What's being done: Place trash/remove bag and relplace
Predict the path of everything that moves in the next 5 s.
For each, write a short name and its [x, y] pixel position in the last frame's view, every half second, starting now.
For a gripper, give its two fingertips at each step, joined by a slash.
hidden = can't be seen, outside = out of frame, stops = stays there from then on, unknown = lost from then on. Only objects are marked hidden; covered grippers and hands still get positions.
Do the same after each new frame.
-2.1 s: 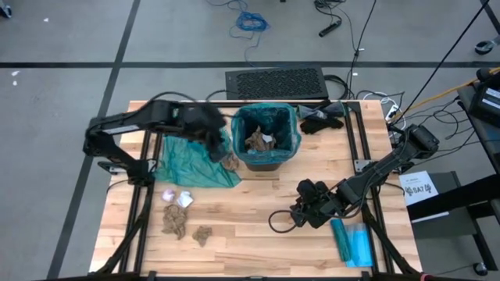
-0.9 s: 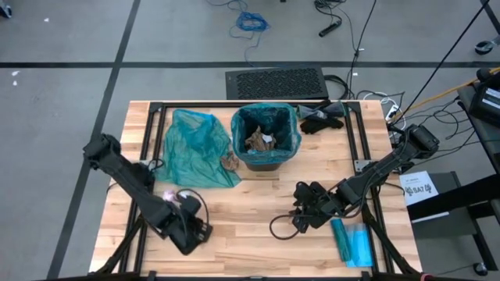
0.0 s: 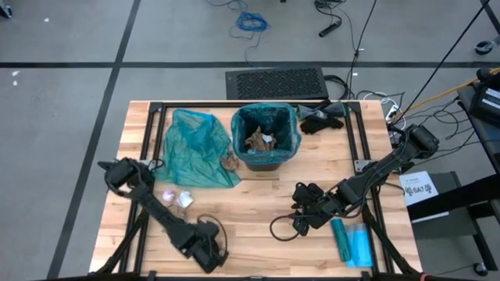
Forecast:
small crumpled brown paper: hidden [225, 211] [243, 161] [250, 132] [255, 130] [254, 141] stops
robot's left gripper: [215, 247]/[215, 247] [225, 211]/[225, 211] [243, 162]/[243, 162] [247, 127]/[247, 127] [252, 124]/[256, 129] [220, 135]/[225, 140] [194, 164]/[199, 168] [178, 202]/[184, 204] [175, 213]/[181, 215] [181, 221]/[186, 223] [207, 237]/[207, 237]

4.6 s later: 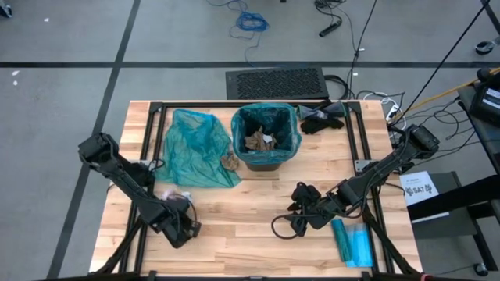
small crumpled brown paper: [252, 142] [252, 142] [252, 142] [252, 142] [252, 142] [252, 142] [252, 142] [252, 142] [257, 143] [263, 144] [264, 144]
large crumpled brown paper: hidden hidden hidden [250, 131] [251, 112] [269, 137] [269, 137] [269, 137] [273, 137] [278, 137] [280, 137]
trash bin with teal liner: [266, 136] [266, 136] [266, 136] [266, 136] [266, 136] [266, 136] [266, 136] [266, 136] [270, 137] [274, 137] [276, 137]
robot's left gripper: [184, 227]/[188, 228] [213, 236]/[213, 236] [240, 196]/[240, 196] [251, 137]/[251, 137] [251, 113]/[254, 115] [232, 116]/[235, 122] [201, 134]/[203, 139] [214, 153]/[216, 157] [227, 161]/[228, 166] [230, 164]/[231, 169] [238, 164]/[238, 164]

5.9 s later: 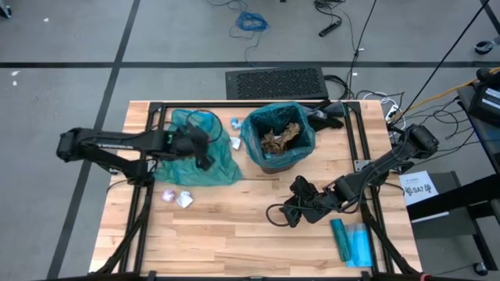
crumpled brown paper ball: hidden hidden [264, 130] [289, 135] stops
robot's left gripper: [208, 144]/[208, 144] [239, 121]/[239, 121] [266, 138]/[266, 138] [264, 130]/[266, 135] [212, 147]/[215, 152] [178, 179]/[183, 182] [185, 197]/[190, 198] [186, 200]/[191, 201] [219, 219]/[219, 219] [232, 219]/[232, 219] [223, 215]/[225, 216]

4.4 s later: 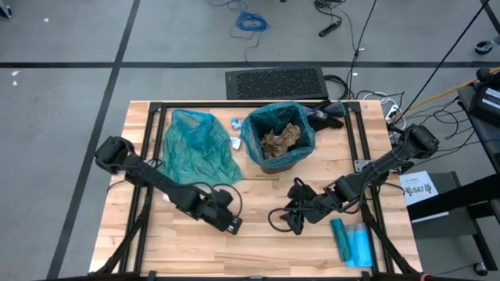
crumpled white paper: hidden hidden [221, 223] hidden hidden [232, 159] [255, 131] [267, 124] [267, 135] [267, 145] [266, 150]
robot's left gripper: [233, 221]/[233, 221] [224, 214]/[225, 215] [221, 214]/[228, 218] [224, 231]/[229, 233] [225, 227]/[225, 227] [222, 171]/[222, 171] [255, 128]/[255, 128] [271, 123]/[273, 125] [264, 129]/[266, 133] [213, 156]/[217, 159] [189, 190]/[194, 192]

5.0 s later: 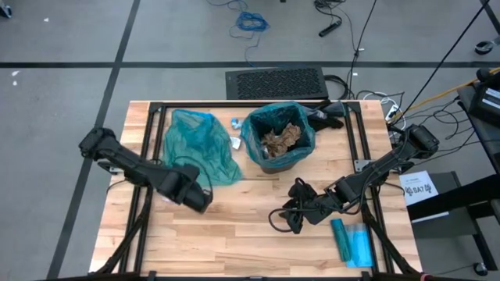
pale pink paper ball: [169, 195] hidden hidden hidden hidden hidden hidden hidden hidden hidden [238, 169]
robot's left gripper: [189, 190]/[194, 192] [169, 199]/[173, 201] [165, 196]/[169, 198] [167, 198]/[169, 199] [205, 214]/[205, 214] [217, 203]/[217, 203] [216, 194]/[219, 195] [200, 197]/[206, 201] [204, 210]/[208, 213] [231, 206]/[231, 206] [239, 165]/[239, 165]

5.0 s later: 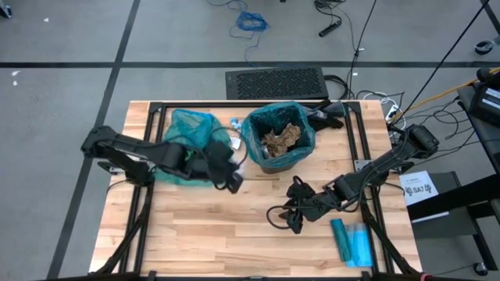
small crumpled brown paper: [267, 144] [267, 144] hidden hidden [267, 144] [267, 144] [273, 148] [282, 155] stops
large crumpled brown paper: [282, 138] [282, 138] [282, 138] [282, 138] [282, 138] [282, 138] [287, 143] [295, 150] stops
crumpled brown paper ball: [289, 135] [289, 135] [289, 135] [289, 135] [289, 135] [289, 135] [294, 139] [303, 145] stops
pale pink paper ball: [238, 169] [255, 132] [268, 139] [268, 147] [269, 153] [269, 153] [274, 158] [284, 168] stops
trash bin with teal liner: [278, 137] [278, 137] [278, 137] [278, 137] [278, 137] [278, 137] [283, 141] [293, 148] stops
robot's left gripper: [239, 165]/[239, 165] [254, 131]/[254, 131] [265, 134]/[266, 136] [261, 127]/[263, 132] [233, 114]/[235, 118] [234, 119]/[235, 122] [252, 124]/[253, 126] [265, 136]/[266, 138] [241, 126]/[243, 128] [243, 125]/[245, 130] [240, 128]/[244, 132]
robot's right gripper: [280, 215]/[283, 208] [278, 210]/[282, 204] [277, 204]/[282, 200] [280, 201]/[286, 198] [291, 203]/[292, 202] [305, 209]/[305, 209] [303, 213]/[303, 213] [303, 213]/[303, 213] [302, 212]/[302, 212] [300, 212]/[300, 212] [297, 210]/[297, 210]

